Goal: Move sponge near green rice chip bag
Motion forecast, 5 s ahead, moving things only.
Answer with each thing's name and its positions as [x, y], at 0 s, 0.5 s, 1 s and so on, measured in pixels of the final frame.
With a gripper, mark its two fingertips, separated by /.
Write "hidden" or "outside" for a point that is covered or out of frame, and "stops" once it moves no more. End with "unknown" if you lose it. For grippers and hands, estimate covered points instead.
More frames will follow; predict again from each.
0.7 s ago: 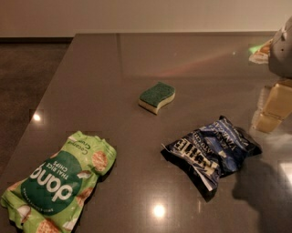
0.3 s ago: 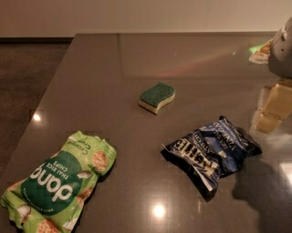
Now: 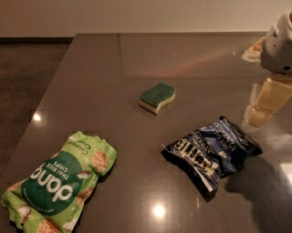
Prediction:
green and yellow sponge: [157, 97] [157, 97] [157, 97] [157, 97] [157, 97] [157, 97] [155, 98] [153, 98] [149, 97] [133, 99] [115, 110]
robot gripper: [248, 129]/[243, 57] [221, 118]/[221, 55] [196, 109]/[200, 55] [182, 107]/[188, 58] [173, 108]/[180, 62] [166, 111]/[173, 68] [161, 110]/[165, 79] [157, 107]/[158, 87] [154, 106]/[153, 86] [140, 109]/[139, 87] [125, 119]/[122, 96]

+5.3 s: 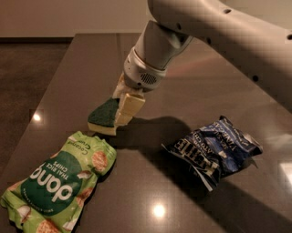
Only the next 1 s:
green and yellow sponge: [108, 115] [108, 119] [111, 128]
robot gripper: [118, 125]/[115, 101] [118, 126]/[114, 99] [120, 130]/[114, 91]

